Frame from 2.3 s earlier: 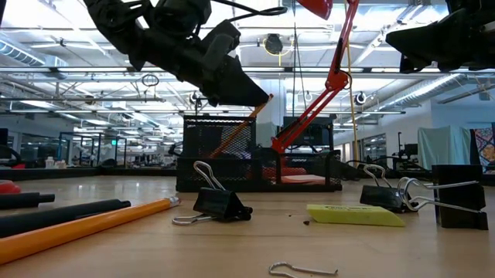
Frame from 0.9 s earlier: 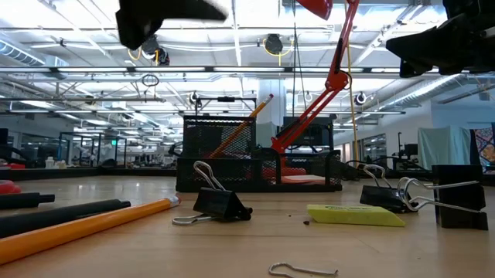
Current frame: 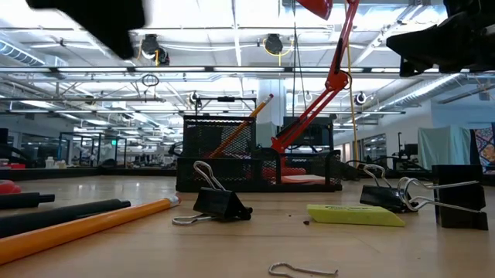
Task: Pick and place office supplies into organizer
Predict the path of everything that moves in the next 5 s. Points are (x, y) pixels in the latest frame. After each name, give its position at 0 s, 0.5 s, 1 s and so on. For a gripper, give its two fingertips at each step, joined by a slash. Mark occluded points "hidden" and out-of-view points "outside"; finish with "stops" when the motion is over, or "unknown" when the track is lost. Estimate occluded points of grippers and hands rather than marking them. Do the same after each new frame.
black pen: (20, 201) (20, 201) (20, 201) (21, 201) (22, 200) (30, 190) (61, 154) (168, 53) (233, 64) (232, 103) (218, 124)
robot's left gripper: (125, 57)/(130, 27) (13, 127)/outside (5, 164)/outside outside outside outside (80, 152)/(77, 151) (213, 14)/(214, 10) (265, 33)/(267, 32) (249, 83)/(251, 82) (235, 102)/(237, 101)
robot's right gripper: (390, 63)/(390, 63) (390, 66)/(390, 66) (391, 71)/(390, 71) (391, 73)/(390, 73) (391, 73)/(390, 74) (391, 73)/(390, 74) (391, 73)/(390, 73) (391, 72)/(390, 72) (391, 72)/(390, 72) (391, 80)/(391, 80) (391, 80)/(391, 80)

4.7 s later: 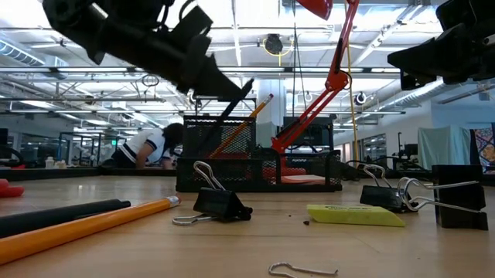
black pen: (224, 117) (214, 129) (211, 138) (218, 143) stops
orange pencil: (82, 227) (82, 227) (82, 227) (82, 227) (82, 227) (82, 227) (82, 227) (84, 228) (93, 230) stops
robot's left gripper: (243, 94)/(244, 94) (230, 108)/(231, 108) (227, 120)/(228, 120) (227, 119)/(229, 118) (245, 78)/(248, 73) (184, 35)/(184, 22) (84, 81)/(78, 61) (72, 200)/(60, 195) (36, 185)/(20, 172) (26, 247)/(9, 248) (2, 274)/outside

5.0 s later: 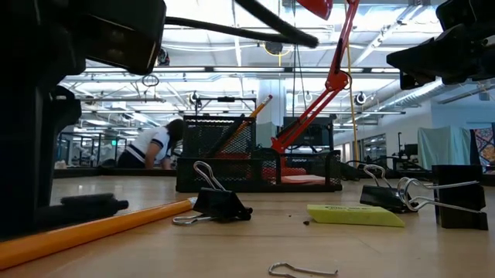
black pen: (59, 215) (59, 211) (63, 196) (157, 115) (251, 35) (253, 36) (240, 71) (220, 106) (218, 120) (223, 129) (225, 138)
robot's left gripper: (2, 274)/outside (16, 260)/outside (46, 248)/(40, 252) (216, 80)/(216, 80) (291, 4)/(292, 3) (266, 17)/(266, 15) (254, 59)/(254, 58) (233, 90)/(233, 89) (234, 110)/(234, 109) (237, 120)/(238, 120) (236, 122)/(238, 120)

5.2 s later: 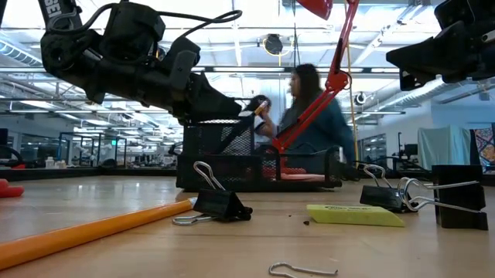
black binder clip: (386, 195) (386, 195) (386, 195) (386, 195) (386, 195) (386, 195) (386, 195) (386, 195) (385, 195) (377, 189) (364, 181)
robot's left gripper: (236, 123)/(238, 120) (224, 56)/(224, 48) (143, 52)/(143, 52) (171, 64)/(170, 63) (192, 109)/(192, 108) stops
robot's right gripper: (390, 78)/(390, 78) (390, 81)/(390, 81) (390, 82)/(390, 83) (404, 100)/(403, 101) (423, 42)/(394, 61) (370, 111)/(355, 117) (363, 147)/(347, 151) (374, 173)/(359, 173) (377, 219)/(363, 209) (369, 215)/(358, 207) (352, 197)/(352, 197)

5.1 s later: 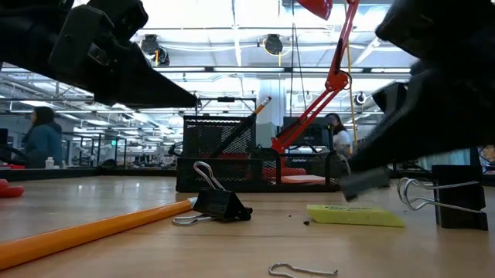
black binder clip: (362, 179) (272, 97) (244, 113) (236, 136) (228, 155) (225, 164) (229, 171) (232, 175) stops
robot's left gripper: (195, 101)/(195, 101) (190, 86)/(188, 86) (186, 77)/(184, 76) (188, 77)/(186, 76) (191, 77)/(190, 77) (191, 77)/(190, 76) (191, 77)/(190, 76) (191, 77)/(190, 76) (191, 77)/(190, 77) (191, 78)/(190, 77) (193, 81)/(192, 81)
robot's right gripper: (343, 189)/(343, 189) (266, 102)/(266, 102) (238, 118)/(238, 118) (230, 134)/(230, 134) (217, 166)/(217, 166) (219, 177)/(219, 176) (221, 175)/(224, 170) (251, 49)/(251, 51) outside (203, 94)/(210, 111) (192, 126)/(200, 139)

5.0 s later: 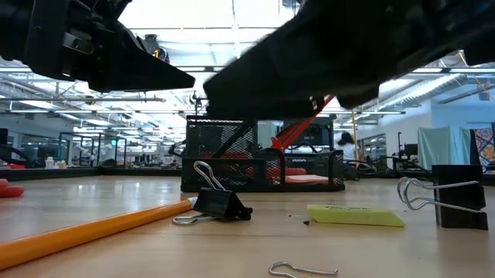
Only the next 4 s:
black binder clip: (451, 196) (451, 196) (449, 195) (447, 194) (450, 195) (430, 140) (358, 51) (298, 98) (238, 145)
robot's left gripper: (193, 81)/(192, 81) (192, 82)/(191, 82) (192, 82)/(191, 82) (192, 82)/(191, 82) (192, 83)/(191, 82) (192, 83)/(191, 82) (193, 81)/(192, 80) (176, 9)/(174, 6) (172, 12)/(171, 10)
robot's right gripper: (191, 121)/(199, 136) (315, 139)/(289, 147) (445, 204)/(366, 196) outside/(370, 247) (404, 263)/(383, 253) (371, 164)/(365, 164) (281, 12)/(278, 15) (227, 93)/(227, 93) (201, 153)/(201, 151)

